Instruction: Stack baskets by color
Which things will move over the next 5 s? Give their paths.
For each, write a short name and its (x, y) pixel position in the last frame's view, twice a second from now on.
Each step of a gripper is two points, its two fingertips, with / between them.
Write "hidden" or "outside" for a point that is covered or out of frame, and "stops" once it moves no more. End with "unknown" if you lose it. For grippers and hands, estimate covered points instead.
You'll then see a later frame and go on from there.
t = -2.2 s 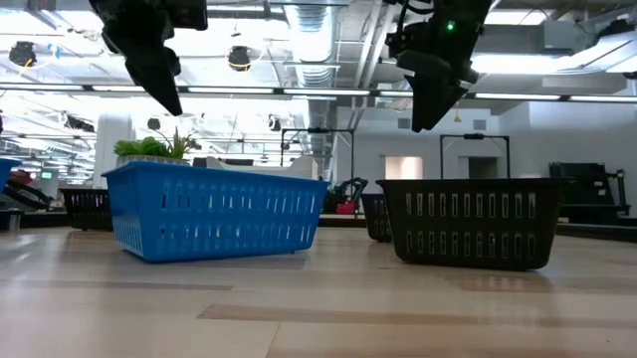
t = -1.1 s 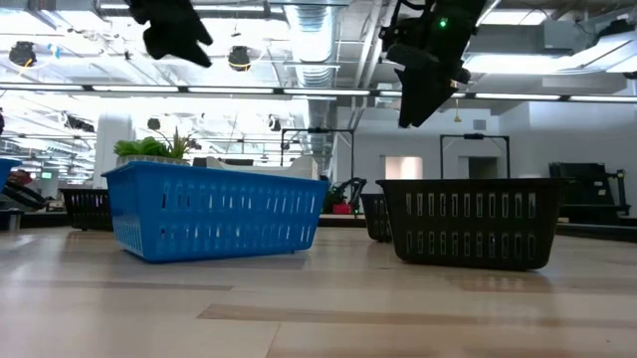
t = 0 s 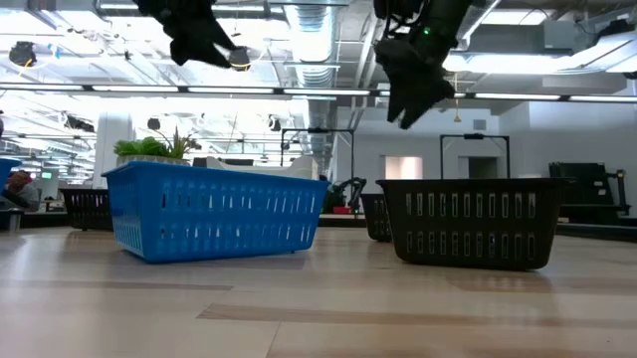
robot's left gripper: (230, 64)/(234, 49) (235, 57)/(238, 41) (236, 55)/(244, 35) (235, 53)/(240, 34) (230, 50)/(235, 25) (209, 68)/(211, 47) (188, 130)/(190, 118) (187, 131)/(188, 120) (227, 108)/(230, 92) (281, 78)/(282, 53) (291, 78)/(291, 51)
robot's right gripper: (389, 119)/(404, 127) (365, 102)/(375, 110) (363, 96)/(375, 106) (437, 125)/(445, 128) (429, 116)/(434, 116) (425, 135)/(432, 134) (426, 130)/(434, 131) (421, 128)/(430, 130) (412, 127)/(422, 131) (416, 150)/(426, 152) (434, 193)/(444, 192)

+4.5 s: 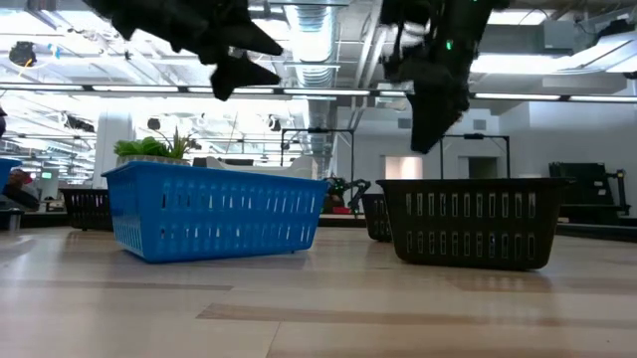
black slotted basket: (426, 218) (426, 218) (424, 218) (411, 218) (388, 217) (388, 217) (388, 217) (388, 217) (343, 191) (268, 147) (192, 103)
robot's left gripper: (281, 78)/(282, 53) (291, 78)/(291, 51) (287, 85)/(287, 58) (283, 91)/(284, 65) (279, 115)/(286, 100) (330, 155)/(340, 148) (338, 196)/(348, 198) (331, 206)/(333, 207) (335, 199)/(335, 199) (303, 132)/(303, 132) (178, 83)/(178, 83)
robot's right gripper: (416, 150)/(426, 152) (434, 193)/(444, 192) (402, 198)/(415, 198) (351, 200)/(367, 203) (346, 108)/(361, 119) outside outside outside outside outside outside

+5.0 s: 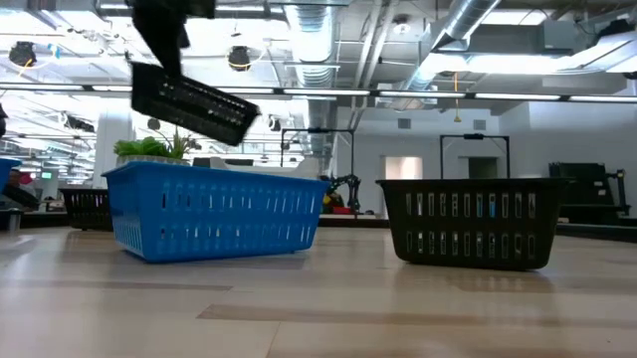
black slotted basket: (192, 103) (177, 115) (161, 127) (160, 132) (143, 148) (125, 171) (124, 202) stops
robot's left gripper: (178, 83)/(178, 83) (144, 101)/(144, 101) (139, 108)/(139, 108) (147, 109)/(147, 109) (139, 127)/(139, 127) (134, 140)/(134, 140) (138, 139)/(128, 140) (144, 116)/(134, 109) (188, 94)/(188, 80) (194, 84)/(194, 68) (191, 80)/(190, 64)
robot's right gripper: outside outside/(439, 1) outside/(438, 1) outside/(438, 1) outside/(439, 0) outside/(439, 0) outside/(439, 0) outside/(439, 1) (432, 19)/(447, 34) (451, 161)/(471, 153) (456, 211)/(479, 205)

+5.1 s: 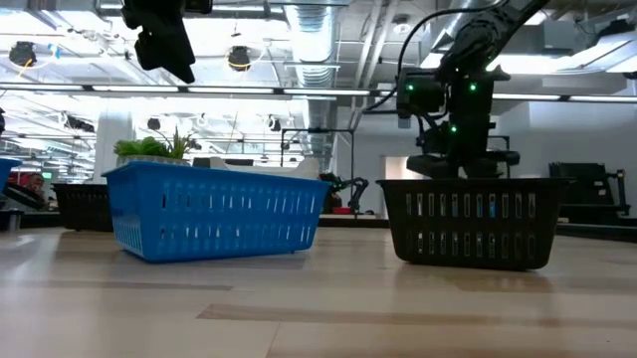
blue slotted basket: (460, 215) (418, 216) (418, 216) (405, 204) (306, 214) (290, 214) stops
blue slotted basket: (215, 211) (215, 211) (215, 211) (215, 211) (215, 211) (215, 211) (215, 211) (216, 211) (214, 212) (202, 209) (229, 190)
robot's left gripper: (191, 80)/(190, 64) (194, 82)/(195, 68) (211, 77)/(213, 65) (212, 76)/(214, 65) (212, 77)/(215, 65) (208, 71)/(214, 56) (230, 124)/(237, 115) (218, 198)/(223, 197) (211, 220)/(213, 219) (212, 197)/(212, 197) (242, 100)/(242, 100)
robot's right gripper: (450, 213)/(473, 209) (363, 172)/(379, 188) (397, 154)/(417, 158) (447, 200)/(470, 194) (367, 183)/(389, 191) (404, 112)/(421, 124) (410, 119)/(428, 129) (416, 123)/(434, 132) (420, 123)/(436, 132) (420, 123)/(437, 132) (426, 124)/(441, 132)

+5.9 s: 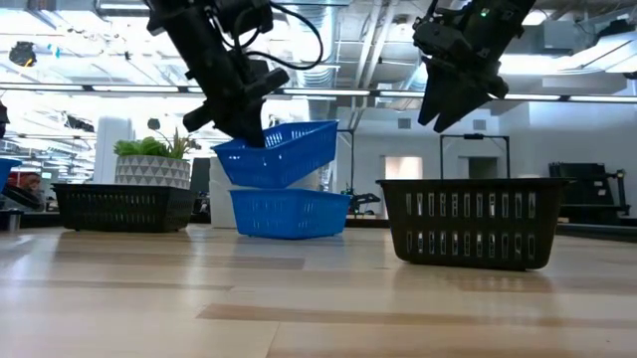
blue slotted basket: (278, 155) (276, 156) (274, 157) (277, 155) (282, 163) (285, 182) (284, 195) (284, 208) stops
blue slotted basket: (3, 189) (3, 189) (3, 189) (3, 189) (3, 189) (3, 189) (3, 189) (3, 189) (3, 189) (7, 192) (13, 197)
robot's left gripper: (264, 153)/(264, 153) (262, 155)/(262, 155) (260, 156)/(260, 156) (259, 158)/(259, 158) (270, 163)/(270, 163) (269, 180)/(270, 179) (259, 169)/(274, 161) (132, 100)/(142, 78) outside outside outside
robot's right gripper: (421, 122)/(438, 130) (421, 122)/(438, 130) (422, 123)/(439, 130) (426, 125)/(442, 132) (426, 125)/(442, 131) (429, 127)/(445, 133) (432, 129)/(447, 134) stops

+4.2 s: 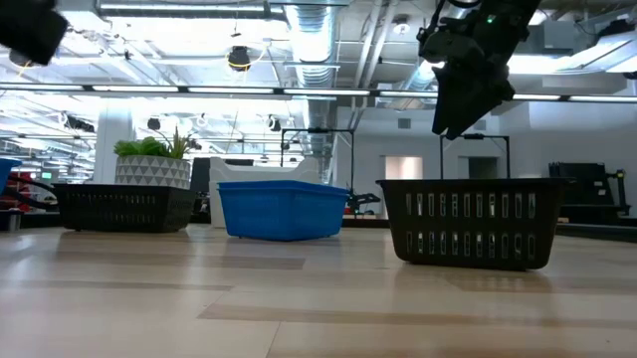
blue slotted basket: (3, 189) (9, 194) (16, 199) (22, 204) (105, 151) (215, 116) (273, 121) (274, 138) (276, 155) stops
robot's left gripper: outside outside outside outside (82, 118)/(82, 118) (210, 81)/(210, 81) (272, 100)/(272, 100) (260, 133)/(260, 133) (259, 138)/(259, 138) stops

